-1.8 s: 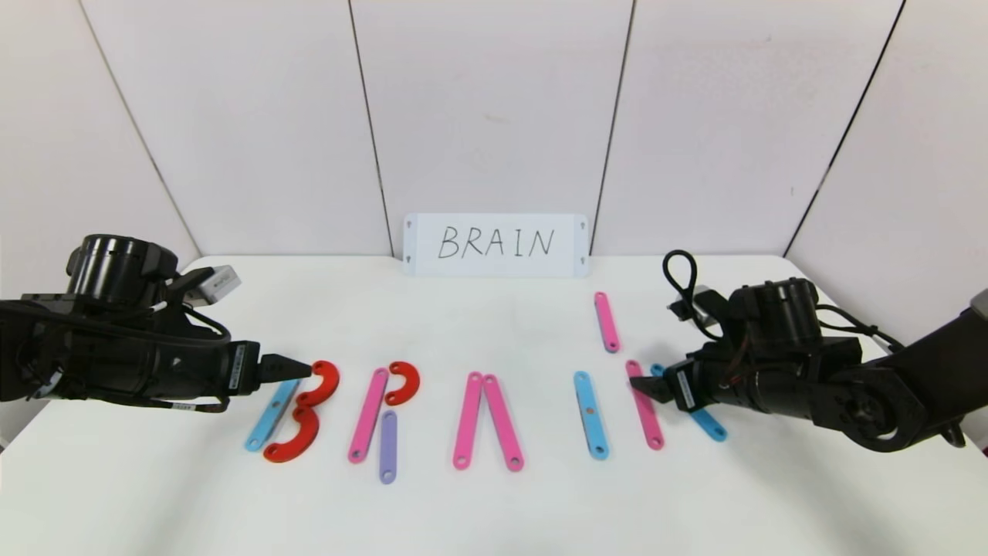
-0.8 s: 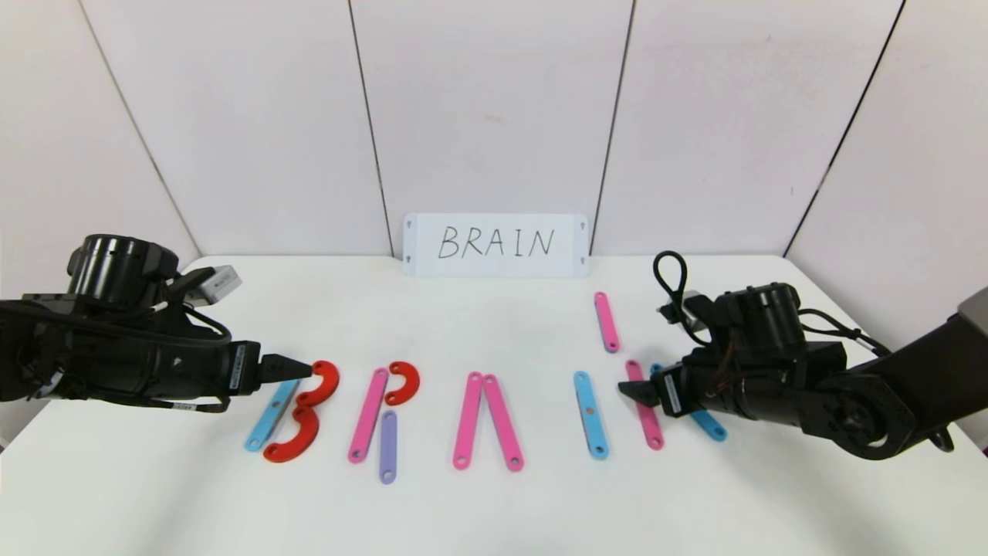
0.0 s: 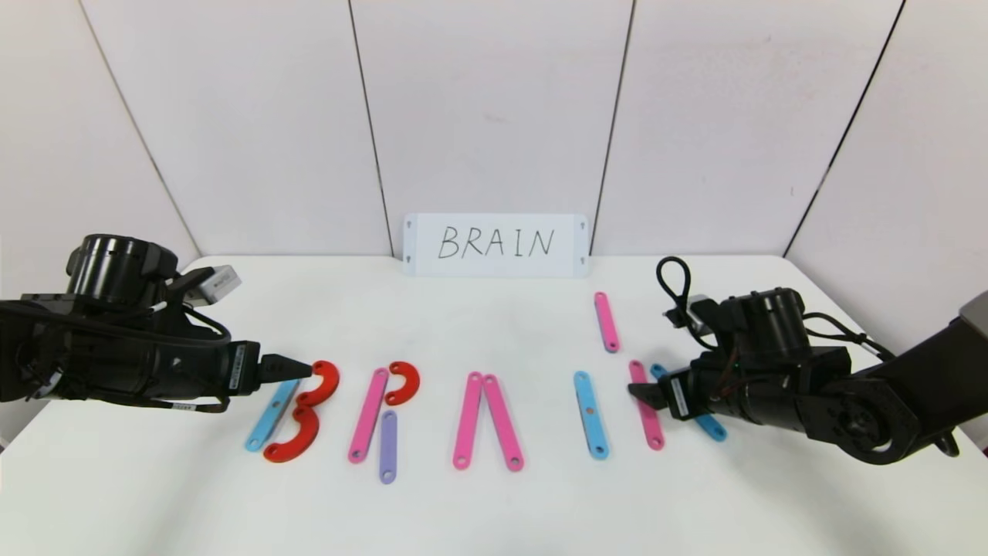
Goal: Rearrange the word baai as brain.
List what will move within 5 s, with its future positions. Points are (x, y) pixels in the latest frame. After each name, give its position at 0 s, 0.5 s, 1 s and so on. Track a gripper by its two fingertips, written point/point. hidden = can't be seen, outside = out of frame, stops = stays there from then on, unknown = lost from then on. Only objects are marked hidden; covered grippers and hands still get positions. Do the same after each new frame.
pink plastic stick: (607, 321) (607, 321) (607, 321) (605, 321) (603, 321) (601, 321) (629, 329) (671, 341) (713, 352) (720, 372) (716, 383)
robot's right gripper: (639, 388)/(697, 370) (642, 387)/(700, 370) (619, 346)/(677, 331) (587, 310)/(644, 302) (579, 318)/(632, 312) (593, 320)/(616, 318) (604, 320)/(613, 319) (645, 313)/(655, 312) (708, 348)/(718, 348) (717, 367)/(727, 367) (708, 379)/(718, 379)

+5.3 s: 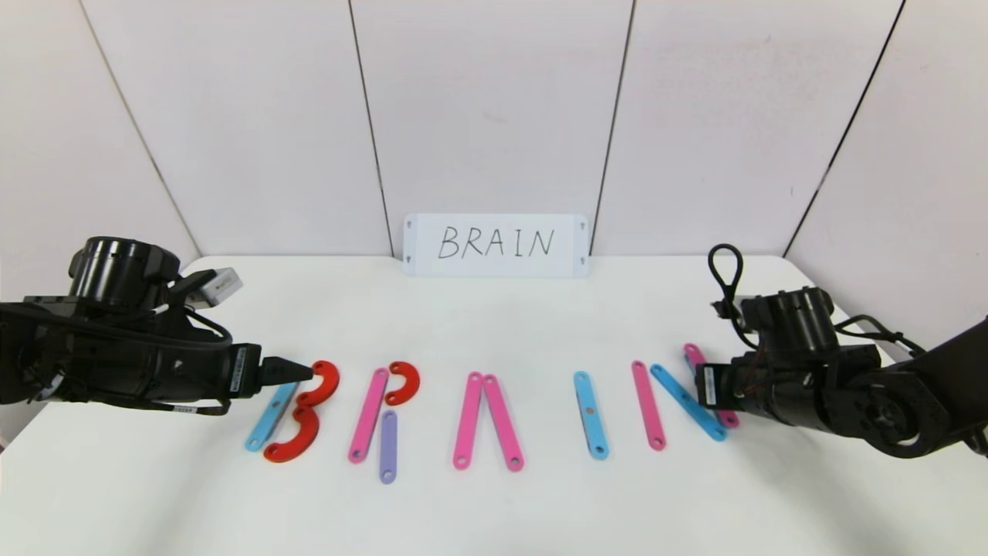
robot's right gripper: (704, 382)/(714, 383) (704, 386)/(714, 387) (704, 388)/(715, 388) (708, 389)/(719, 390) (711, 387)/(724, 388) (694, 382)/(746, 387) (687, 379)/(757, 387) (694, 373)/(766, 379) (692, 375)/(763, 380) (699, 375)/(771, 379) (690, 375)/(760, 378)

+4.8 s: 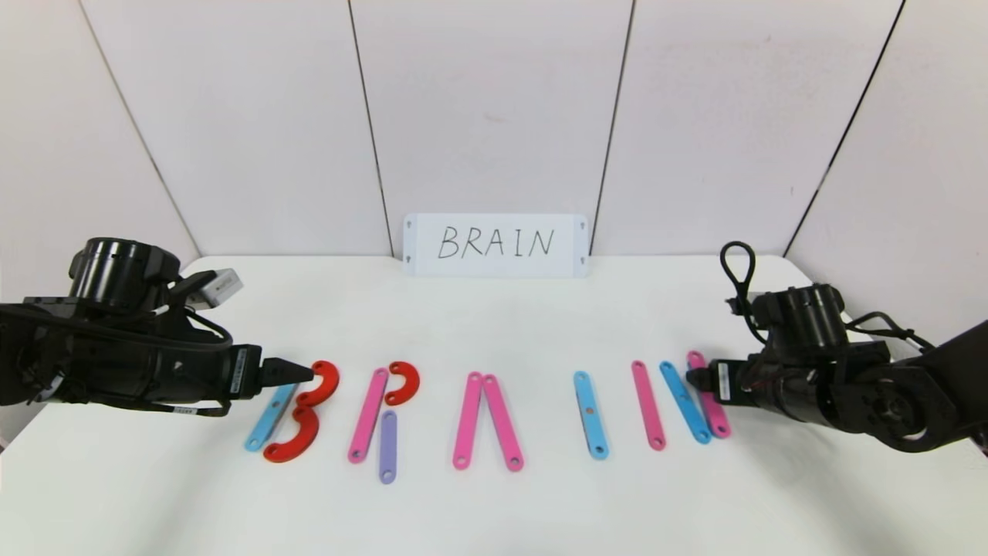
robot's left gripper: (246, 379)/(306, 375) (246, 379)/(306, 375) (246, 379)/(306, 375) (246, 379)/(306, 375) (246, 379)/(306, 375) (246, 379)/(306, 375) (246, 379)/(306, 375) (245, 377)/(305, 374) (245, 377)/(305, 374) (232, 372)/(294, 371) (168, 371)/(240, 383)
robot's right gripper: (695, 375)/(767, 378) (682, 375)/(752, 377) (677, 375)/(746, 376) (677, 369)/(747, 370) (666, 356)/(732, 359) (658, 353)/(722, 357) (651, 358)/(713, 363) (644, 362)/(706, 368) (650, 351)/(714, 356) (685, 333)/(756, 335) (795, 360)/(882, 360)

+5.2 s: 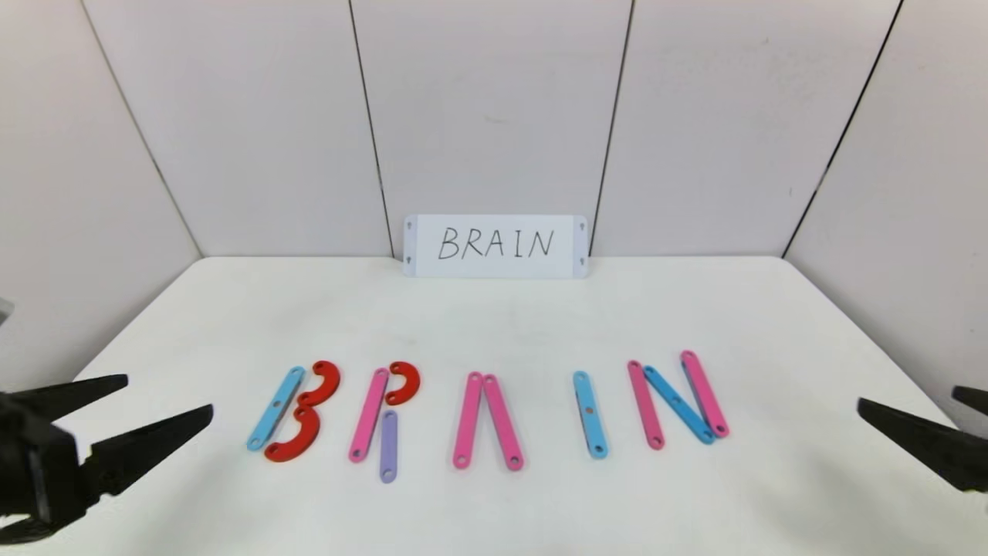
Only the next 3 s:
robot's left gripper: (120, 386)/(199, 411) outside outside outside outside outside outside
robot's right gripper: (876, 403)/(968, 397) outside outside outside outside outside outside

